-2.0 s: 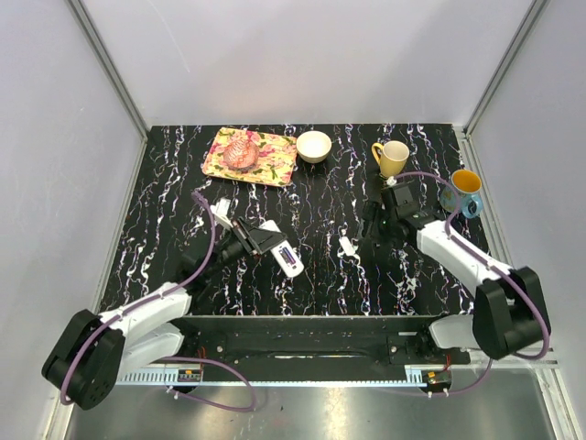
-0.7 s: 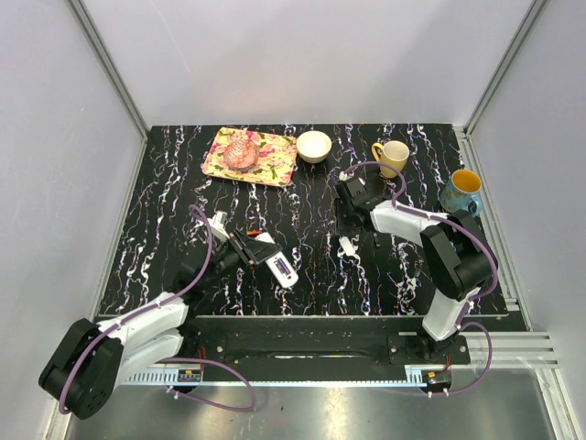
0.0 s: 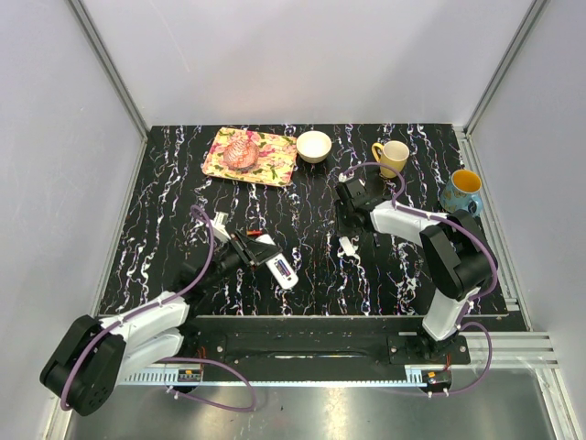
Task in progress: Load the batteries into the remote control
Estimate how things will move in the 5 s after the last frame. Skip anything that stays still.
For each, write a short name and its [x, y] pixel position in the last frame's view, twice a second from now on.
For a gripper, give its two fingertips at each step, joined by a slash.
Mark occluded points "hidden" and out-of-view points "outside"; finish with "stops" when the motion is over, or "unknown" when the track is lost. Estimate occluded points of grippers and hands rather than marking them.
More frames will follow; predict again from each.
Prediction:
robot's right gripper: [339, 233]/[346, 233] [341, 234]/[344, 234] [340, 235]/[341, 235] [334, 233]/[344, 233] [333, 239]/[341, 239] [336, 236]/[345, 236] [341, 237]/[354, 237] [344, 241]/[356, 240] [343, 235]/[347, 234] [332, 230]/[346, 230] [336, 236]/[350, 235]

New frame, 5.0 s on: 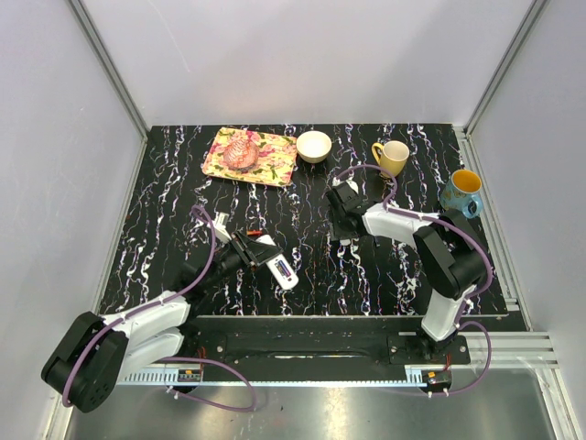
white remote control: [277, 262] [277, 262] [276, 262] [272, 265] [271, 267] [271, 269] [271, 269] [271, 270] stops
small white battery cover: [344, 238] [346, 240] hidden hidden [356, 241] stops
robot's left gripper: [280, 251]/[282, 248] [280, 251]/[282, 248] [280, 249]/[281, 248] [276, 252]/[277, 251] [275, 255]/[276, 253] [274, 256]/[276, 255] [274, 257]/[276, 256] [275, 258]/[276, 256] stops
robot's right gripper: [336, 236]/[350, 235] [340, 237]/[348, 236] [372, 213]/[380, 211] [363, 228]/[367, 223] [354, 239]/[363, 232] [341, 238]/[356, 231] [342, 238]/[359, 234] [339, 237]/[358, 235] [341, 239]/[361, 236] [342, 236]/[362, 235] [345, 230]/[362, 232]

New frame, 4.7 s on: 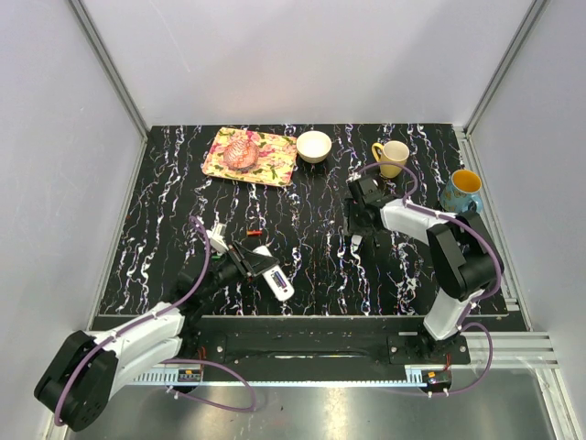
small white battery cover: [357, 238] [358, 238] [361, 241] [363, 242] [363, 244] [363, 244] [354, 244] [331, 247] [327, 254] [328, 252] [325, 247]
robot's right gripper: [347, 233]/[362, 233] [344, 231]/[363, 233] [345, 234]/[365, 236] [353, 237]/[368, 239] [360, 239]/[365, 240] [363, 238]/[363, 238] [361, 234]/[361, 234] [331, 240]/[331, 240] [333, 249]/[333, 249] [337, 246]/[344, 249] [333, 260]/[333, 260]

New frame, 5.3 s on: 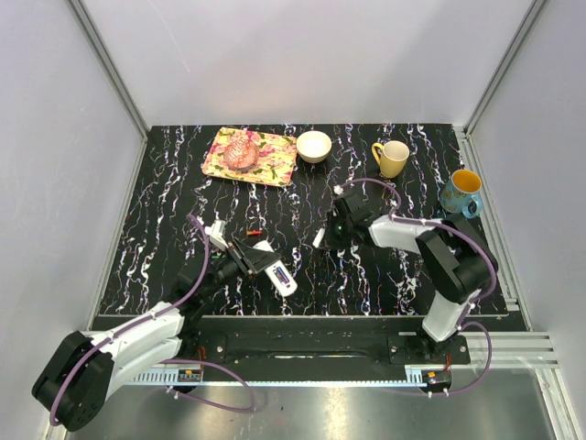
small white battery cover: [319, 237] [318, 230] [318, 225] [318, 225] [318, 225] [318, 225] [318, 227] [312, 236] stops
robot's right gripper: [321, 247]/[321, 247] [307, 226]/[320, 227] [323, 199]/[323, 199] [328, 217]/[328, 217] [332, 237]/[332, 237] [321, 193]/[321, 193] [322, 215]/[322, 215] [323, 238]/[323, 238] [317, 236]/[332, 235] [307, 242]/[322, 238] [312, 244]/[324, 240]

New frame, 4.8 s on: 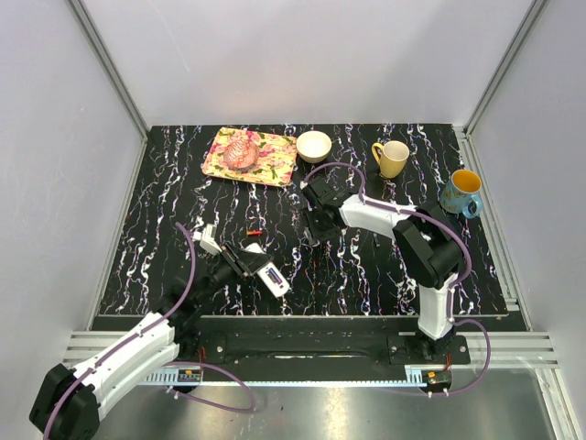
small white battery cover: [311, 237] hidden hidden hidden [320, 234] [325, 236] stops
robot's right gripper: [311, 244]/[324, 240] [315, 239]/[316, 238] [320, 240]/[320, 240] [318, 237]/[318, 237] [322, 239]/[322, 239] [328, 242]/[328, 243] [332, 243]/[339, 246] [319, 226]/[337, 229] [328, 236]/[346, 239] [320, 233]/[337, 236] [322, 238]/[336, 239]

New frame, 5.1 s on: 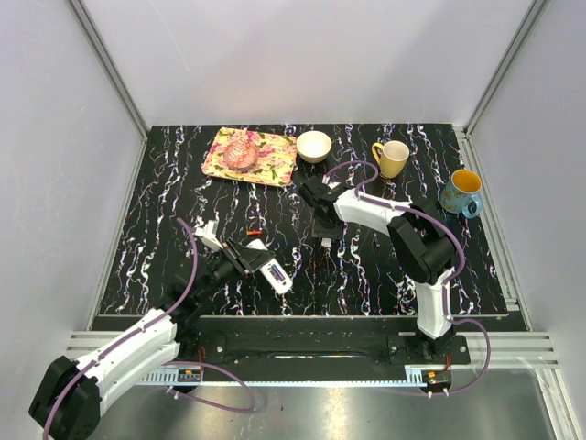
white remote control: [270, 267] [270, 267] [277, 259] [296, 248] [303, 248] [307, 249] stops
small white battery cover: [327, 237] [328, 240] [334, 242] [328, 265] [318, 260] [312, 257] stops
robot's left gripper: [272, 254]/[274, 252] [272, 255]/[274, 253] [274, 254]/[277, 252] [299, 237]/[301, 235] [311, 236]/[312, 234] stops
robot's right gripper: [322, 238]/[334, 239] [323, 238]/[331, 239] [337, 246]/[345, 246] [328, 269]/[336, 265] [321, 267]/[329, 263] [312, 263]/[320, 259] stops

